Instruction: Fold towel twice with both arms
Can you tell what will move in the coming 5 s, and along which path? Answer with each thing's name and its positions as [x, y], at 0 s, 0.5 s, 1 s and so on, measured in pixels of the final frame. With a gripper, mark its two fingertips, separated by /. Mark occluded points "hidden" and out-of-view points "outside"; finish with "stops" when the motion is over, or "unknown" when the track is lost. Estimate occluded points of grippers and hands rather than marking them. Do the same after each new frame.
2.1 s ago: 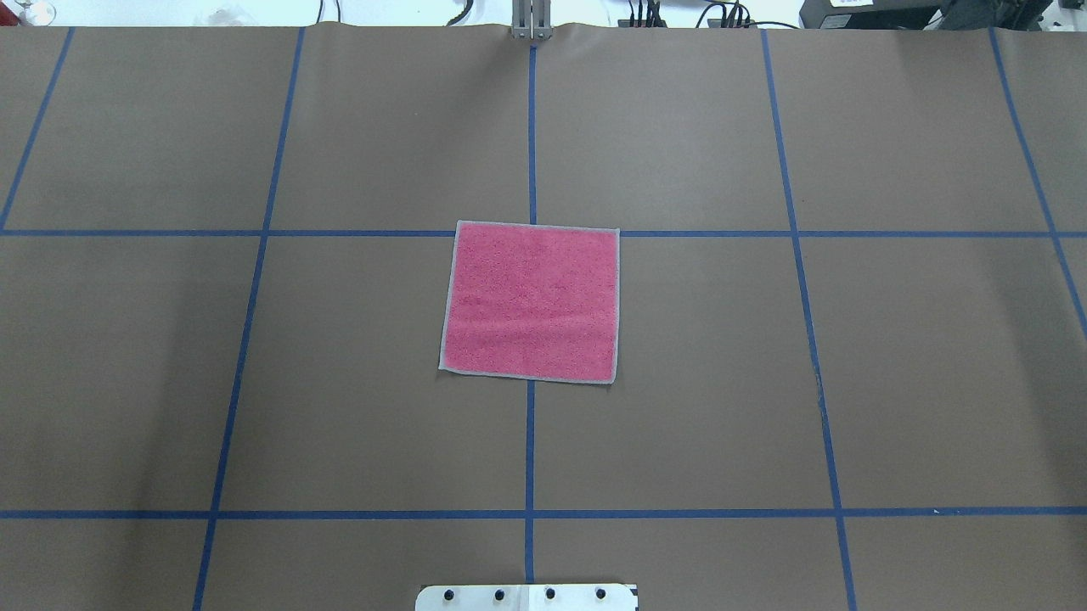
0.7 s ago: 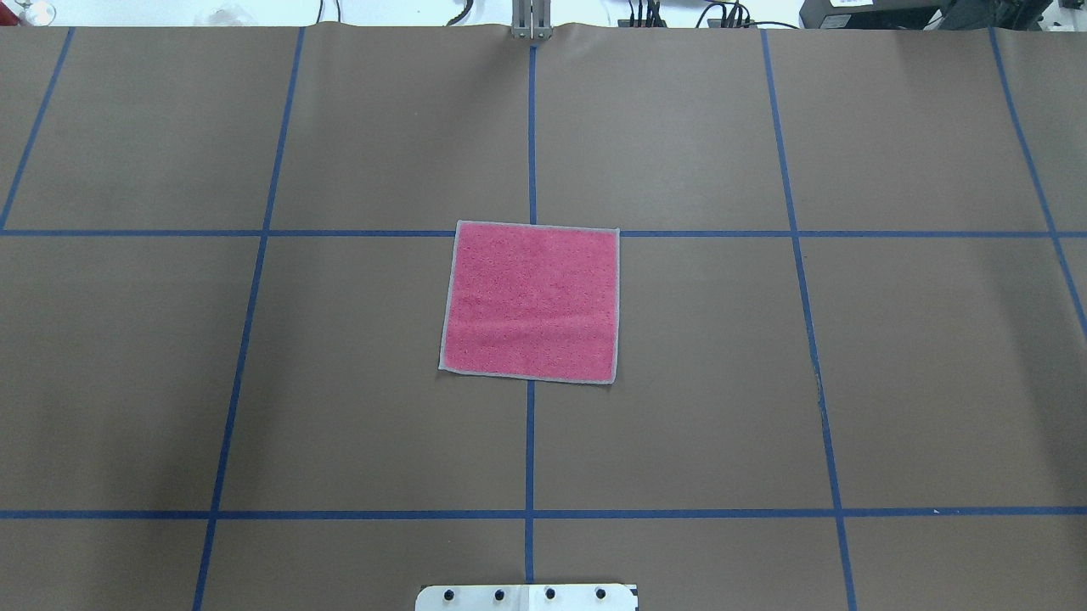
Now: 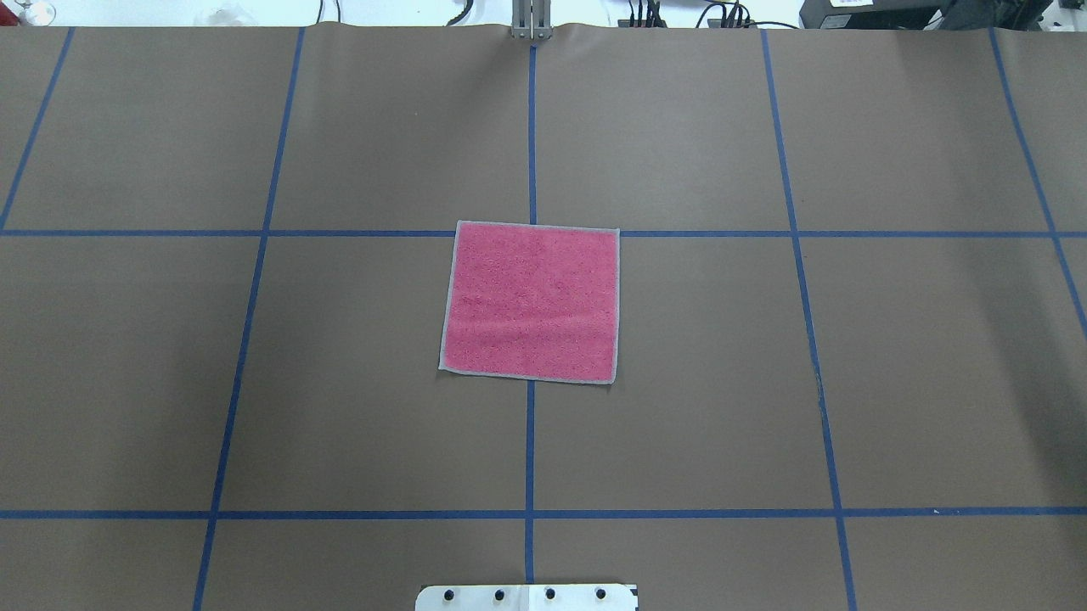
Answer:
robot's left gripper: outside [44, 176]/[93, 199] [198, 238]/[252, 233] [315, 291]/[371, 268] [388, 353]/[440, 321] [412, 397]/[462, 361] [430, 401]/[472, 369] [430, 391]/[465, 364] [426, 378]/[459, 353] [442, 369]/[470, 348] [444, 360]/[464, 345]
robot's right gripper: outside [1045, 188]/outside [919, 210]/[976, 239] [800, 250]/[852, 288] [717, 290]/[755, 339] [658, 314]/[689, 369] [647, 314]/[677, 370] [645, 319]/[675, 374] [642, 326]/[672, 380] stops

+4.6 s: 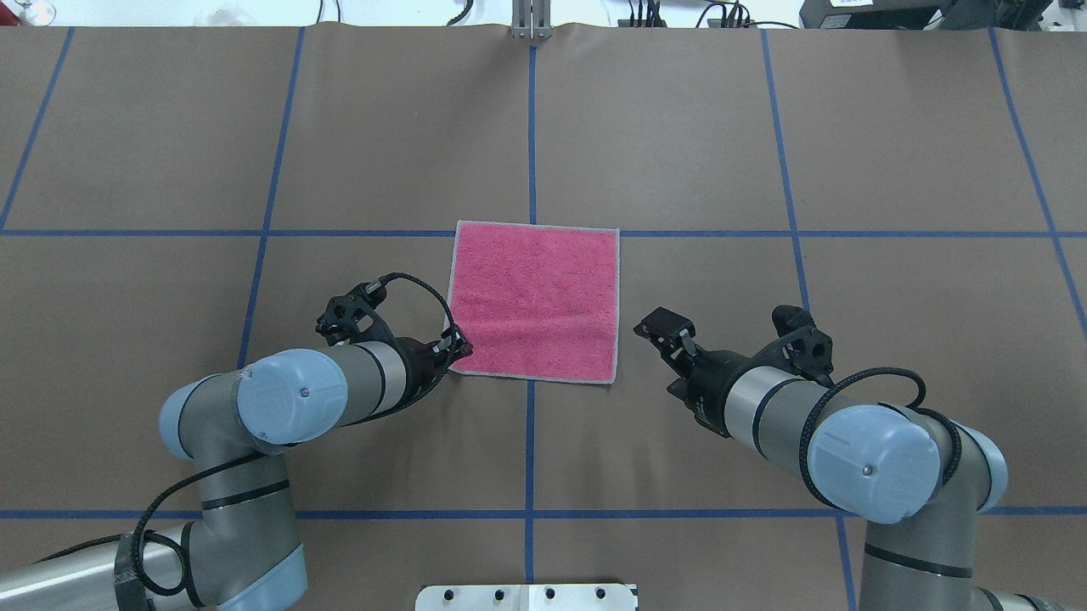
pink and grey towel: [532, 302] [532, 302] [532, 302] [532, 302] [533, 302] [533, 302] [533, 302] [533, 300] [533, 298] [543, 314] [548, 323]
robot's left gripper: [443, 367]/[469, 347] [445, 358]/[463, 345] [453, 351]/[453, 351] [451, 346]/[451, 346] [450, 344]/[450, 344] [449, 343]/[449, 343] [448, 342]/[448, 342] [448, 341]/[448, 341] [452, 339]/[452, 339] [467, 346]/[467, 346] [474, 358]/[474, 358]
robot's right gripper: [640, 327]/[671, 381] [640, 328]/[671, 382] [640, 329]/[671, 383] [640, 333]/[672, 385] [610, 333]/[639, 381] [594, 340]/[619, 383] [592, 342]/[615, 381] [598, 355]/[602, 364] [600, 349]/[600, 350] [609, 348]/[609, 349] [619, 353]/[619, 353]

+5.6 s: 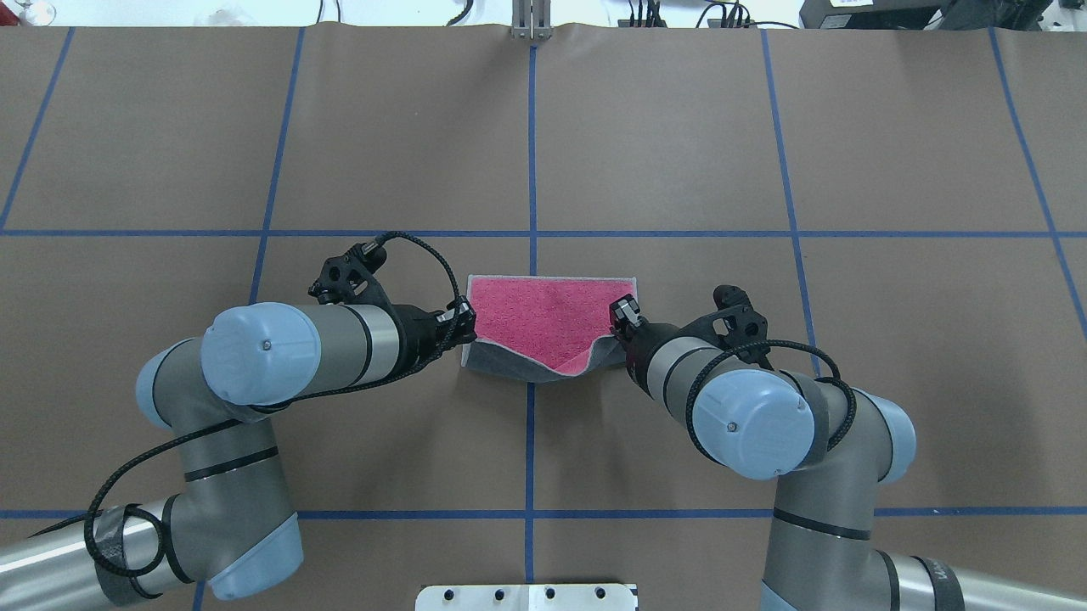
robot's left gripper: [471, 332]/[471, 332] [462, 307]/[462, 307] [467, 301]/[467, 301] [468, 299]/[468, 299] [466, 290]/[466, 290] [460, 270]/[474, 258] [438, 275]/[485, 240] [442, 309]/[491, 278] [454, 341]/[503, 311] [460, 359]/[509, 330] [464, 359]/[513, 329]
robot's right gripper: [617, 327]/[618, 328] [623, 303]/[623, 304] [629, 297]/[630, 297] [622, 286]/[623, 286] [626, 272]/[628, 276] [607, 231]/[638, 276] [616, 212]/[659, 257] [691, 194]/[748, 218] [823, 161]/[888, 161] [919, 150]/[985, 139] [932, 153]/[998, 141]

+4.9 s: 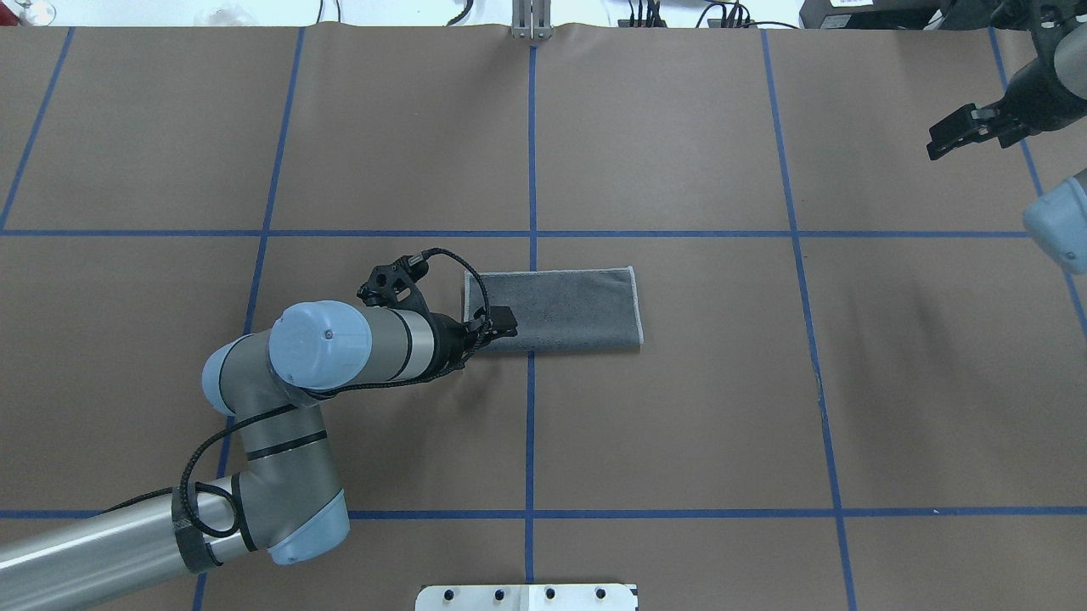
robot's left gripper: [464, 360]/[512, 330] [464, 358]/[512, 328] [464, 357]/[511, 328] [465, 353]/[507, 327] [471, 349]/[502, 329] [480, 341]/[490, 334] [473, 336]/[490, 325] [467, 336]/[484, 326] [466, 339]/[483, 329] stops

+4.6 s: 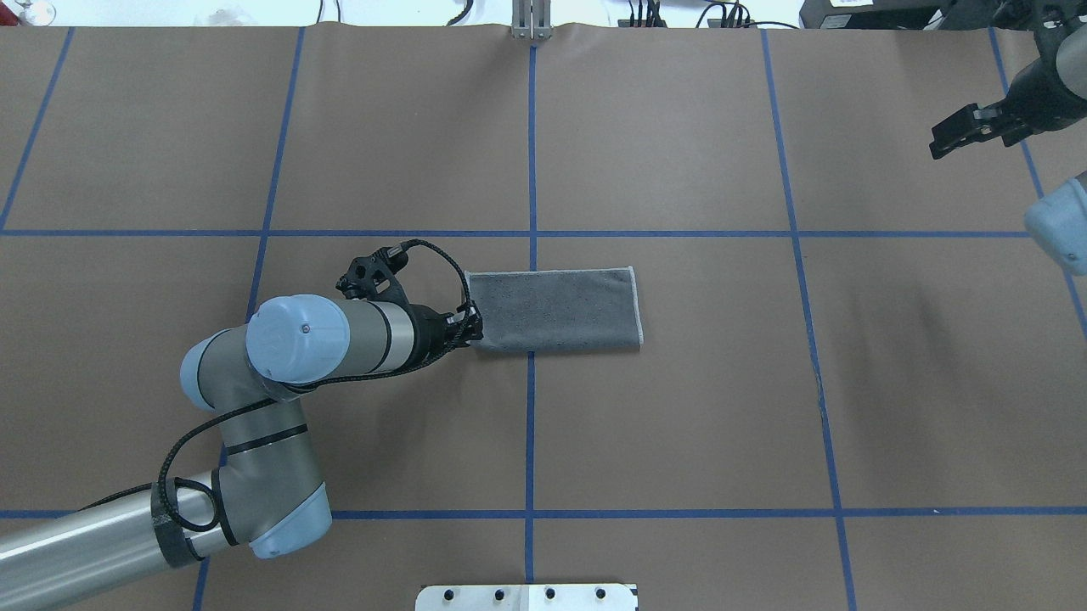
pink and grey towel: [554, 311] [540, 313] [509, 310] [466, 307] [480, 315] [504, 319] [513, 317] stops
robot's left gripper: [468, 339]/[480, 332] [465, 336]/[466, 335] [425, 310]/[426, 310] [383, 303]/[384, 303] [412, 318]/[413, 317] [489, 325]/[491, 324] [538, 316]/[539, 316] [548, 313]/[549, 313] [549, 309]/[561, 304] [518, 309]/[575, 288] [423, 275]/[492, 272]
robot's right gripper: [935, 152]/[1001, 140] [936, 153]/[1003, 141] [974, 154]/[1041, 140] [992, 154]/[1060, 139] [992, 154]/[1060, 139] [996, 155]/[1064, 140] [997, 154]/[1066, 140] [997, 154]/[1066, 140] [997, 153]/[1065, 139] [998, 153]/[1067, 139] [1056, 165]/outside

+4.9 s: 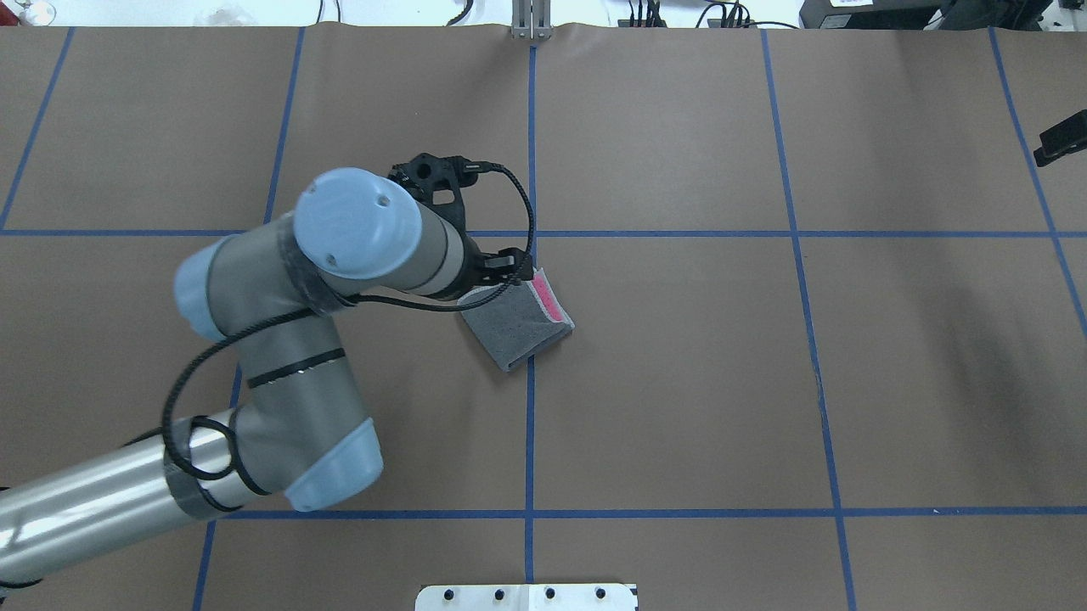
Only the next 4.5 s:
robot's left gripper: [446, 283]/[513, 276] [265, 210]/[335, 227] [29, 143]/[99, 173] outside outside outside outside stops
robot's right gripper: [1043, 160]/outside outside outside outside outside stops

